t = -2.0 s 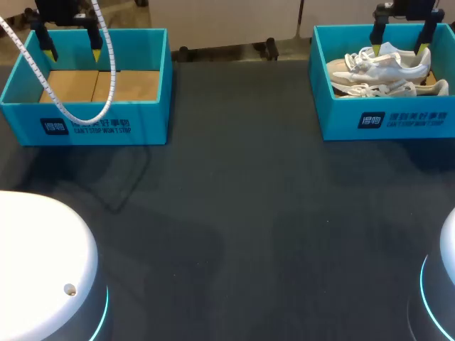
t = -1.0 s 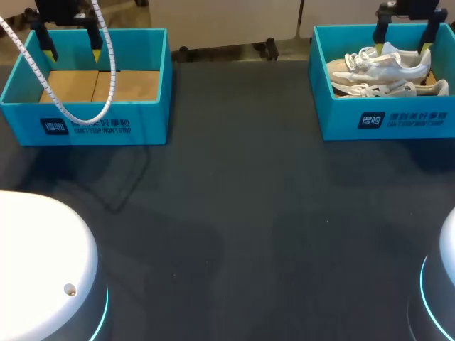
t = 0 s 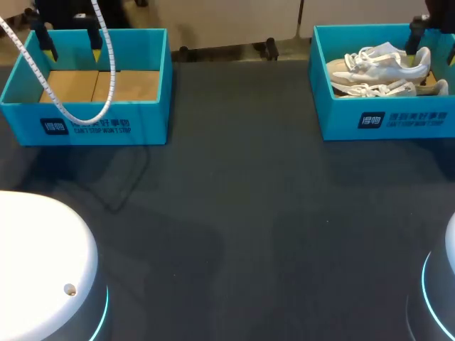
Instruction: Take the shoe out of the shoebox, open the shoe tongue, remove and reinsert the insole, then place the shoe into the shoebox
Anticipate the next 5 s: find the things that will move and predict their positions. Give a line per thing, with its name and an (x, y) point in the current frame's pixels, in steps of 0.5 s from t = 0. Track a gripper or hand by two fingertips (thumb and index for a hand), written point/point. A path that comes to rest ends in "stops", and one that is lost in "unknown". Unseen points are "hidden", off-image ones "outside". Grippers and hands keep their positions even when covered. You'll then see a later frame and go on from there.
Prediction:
white sneaker: (390, 97) (390, 97) (390, 97) (390, 97) (390, 97) (390, 97) (390, 97) (390, 97) (390, 97) (391, 96) (393, 76)
clear plastic water bottle: hidden hidden hidden hidden hidden hidden (146, 17) (157, 18) (163, 26) (162, 24) (160, 21)
hand on the left: outside outside outside outside outside (128, 12)/(116, 17) (149, 4)/(135, 13) (161, 6)/(146, 16) (166, 7)/(151, 21) stops
hand on the right: outside outside outside outside outside (235, 4)/(241, 5) (269, 6)/(275, 7) (269, 8)/(276, 10) (266, 6)/(272, 9) (271, 9)/(277, 11) outside
robot's right gripper: (411, 65)/(446, 64) (417, 76)/(452, 74) (427, 86)/outside (429, 93)/outside (428, 99)/(453, 100) (425, 103)/(451, 104) (424, 104)/(449, 104) (432, 103)/(454, 103) (432, 103)/(449, 103) (438, 102)/(445, 102) (447, 90)/(451, 90)

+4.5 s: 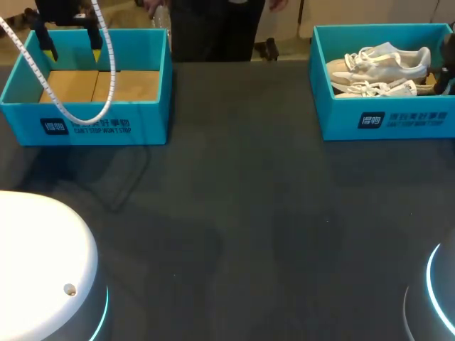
white sneaker: (391, 96) (393, 76) (396, 56) (394, 40) (376, 44) (355, 53) (327, 88) (304, 121) (291, 134) (267, 157) (242, 183)
clear plastic water bottle: (162, 24) (160, 21) (157, 18) (154, 15) (146, 15) (141, 14) hidden (153, 11) (242, 3) hidden hidden
hand on the left: (165, 6)/(151, 18) (163, 7)/(151, 19) (161, 8)/(150, 19) (159, 9)/(150, 20) outside outside outside (158, 9)/(147, 17) (216, 16)/(205, 18) outside outside
robot's right gripper: (438, 102)/(445, 102) (447, 90)/(451, 90) outside outside (434, 40)/(439, 40) (432, 47)/(437, 47) (403, 85)/(408, 85) (378, 123)/(383, 123) (374, 129)/(379, 129) (336, 160)/(341, 160) (312, 184)/(316, 184)

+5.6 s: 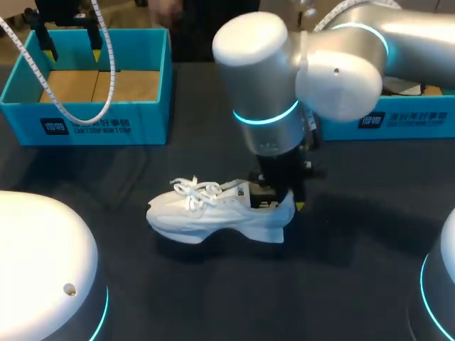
white sneaker: (220, 212) (210, 232) (206, 238) (211, 234) (214, 230) stops
clear plastic water bottle: (306, 4) (277, 2) (243, 4) hidden hidden hidden hidden (139, 8) (147, 7) (156, 13) (152, 17)
hand on the left: (179, 16)/(169, 26) (184, 10)/(173, 22) (235, 5)/(226, 10) outside outside outside outside outside (158, 6)/(148, 16) outside outside
hand on the right: outside outside (286, 6)/(291, 4) outside outside outside outside outside (226, 15)/(232, 18) outside outside
robot's right gripper: (293, 208)/(297, 208) (282, 223)/(286, 223) (276, 230)/(280, 229) (279, 225)/(283, 225) (265, 221)/(293, 221) (271, 192)/(313, 198) (287, 180)/(329, 175) (289, 177)/(319, 162) (298, 179)/(313, 160) (311, 193)/(316, 172) (310, 206)/(316, 185)

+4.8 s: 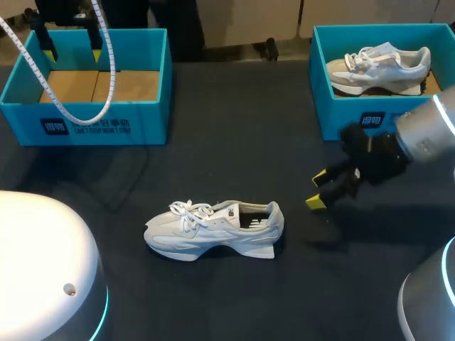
clear plastic water bottle: (154, 17) (151, 17) (163, 14) (141, 26) hidden hidden hidden (252, 43) (252, 42) (254, 42) (258, 42)
hand on the left: outside (150, 11)/(142, 23) (165, 4)/(151, 18) (147, 18)/(134, 27) (125, 23)/(115, 28) (152, 18)/(142, 30) (191, 19)/(188, 40) (230, 20)/(235, 50) (255, 17)/(261, 45) (270, 14)/(274, 29) (276, 19)/(278, 32)
hand on the right: outside outside outside (250, 17)/(255, 27) (203, 22)/(210, 36) (251, 33)/(256, 44) (249, 28)/(252, 42) (246, 23)/(247, 39) outside outside outside
robot's right gripper: (309, 205)/(315, 185) (316, 218)/(318, 190) (318, 233)/(321, 200) (307, 243)/(310, 210) (289, 241)/(293, 211) (277, 245)/(281, 214) (267, 244)/(270, 213) (258, 246)/(261, 214) (249, 246)/(252, 215) (245, 245)/(248, 217) (249, 240)/(252, 212)

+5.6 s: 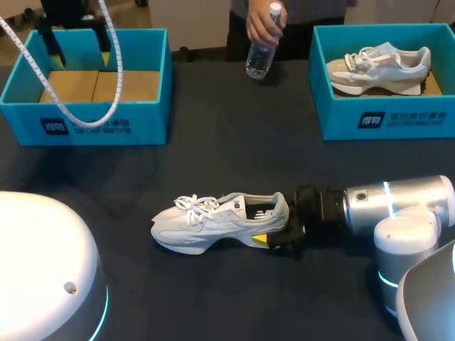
clear plastic water bottle: (264, 41) (271, 47) (263, 42) (261, 31) hidden hidden hidden hidden hidden (242, 48) hidden
hand on the left: (284, 26)/(282, 36) (297, 34)/(295, 41) (284, 21)/(281, 29) (277, 8)/(271, 15) outside outside outside outside outside (252, 17)/(240, 27) outside
robot's left gripper: (68, 66)/(106, 63) (87, 94)/(128, 90) (100, 109)/(141, 107) (139, 131)/(182, 133) (158, 148)/(201, 152) (194, 173)/(235, 179) (215, 183)/(254, 190) (212, 192)/(248, 202) (210, 194)/(240, 203) (207, 190)/(228, 194) (214, 198)/(241, 203)

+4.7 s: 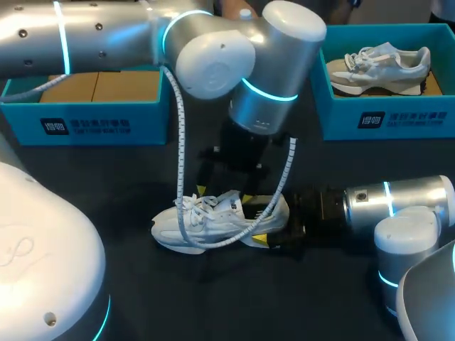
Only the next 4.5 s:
hand on the left: (252, 17)/(240, 27) outside outside outside outside (206, 25)/(202, 45) (210, 25)/(200, 36) outside outside outside
hand on the right: outside outside (233, 14)/(240, 24) (229, 15)/(240, 23) (225, 30)/(229, 44) (223, 15)/(257, 53) outside outside outside outside
robot's left gripper: (204, 194)/(236, 200) (217, 201)/(241, 206) (219, 203)/(230, 205) (211, 195)/(213, 195) (183, 192)/(184, 192) (172, 202)/(180, 202) (154, 197)/(172, 197) (176, 164)/(193, 168) (205, 156)/(205, 156) (211, 158)/(211, 159)

